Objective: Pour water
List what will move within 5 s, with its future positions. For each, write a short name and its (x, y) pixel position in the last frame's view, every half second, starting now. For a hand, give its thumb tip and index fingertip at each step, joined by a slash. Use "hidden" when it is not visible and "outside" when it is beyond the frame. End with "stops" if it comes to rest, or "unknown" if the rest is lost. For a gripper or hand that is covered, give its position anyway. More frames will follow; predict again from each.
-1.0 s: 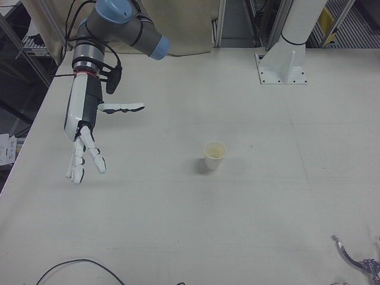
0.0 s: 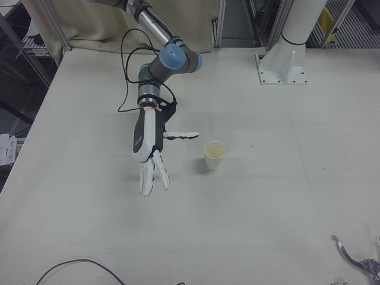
white paper cup: (214, 155) (214, 155) (214, 155) (214, 155) (214, 155) (214, 155) (214, 155) (216, 155) (217, 154) (220, 154) (222, 152)
left robot hand: (198, 135)/(167, 189) (209, 132)/(183, 183) (220, 128)/(199, 177) (214, 131)/(192, 175) (216, 134)/(195, 178) (221, 137)/(201, 179) (227, 139)/(210, 179) (229, 140)/(214, 177) (231, 140)/(219, 174) (234, 140)/(224, 168) (237, 140)/(225, 164)

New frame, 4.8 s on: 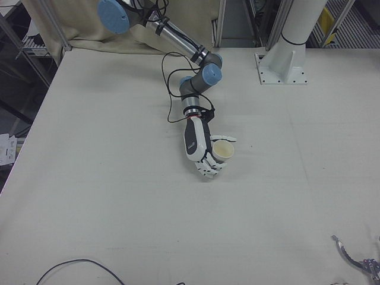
white paper cup: (222, 153) (222, 151) (223, 149) (223, 146) (229, 141) (259, 127) (288, 116) (299, 120) (310, 124) (293, 123) (268, 121)
brown paper cup: hidden hidden hidden hidden (371, 157) (349, 147) (328, 139) hidden hidden hidden hidden
left robot hand: (236, 140)/(226, 164) (238, 140)/(225, 164) (239, 141)/(223, 164) (241, 138)/(223, 162) (248, 132)/(231, 157) (276, 115)/(275, 140) (302, 101)/(316, 124) (313, 109)/(332, 127) (324, 117)/(348, 130) (305, 112)/(320, 134) (279, 105)/(284, 140)
right robot hand: outside outside outside outside (364, 146)/(368, 166) (340, 137)/(342, 156) (318, 129)/(318, 147) (318, 129)/(318, 146) (319, 128)/(319, 146) outside outside

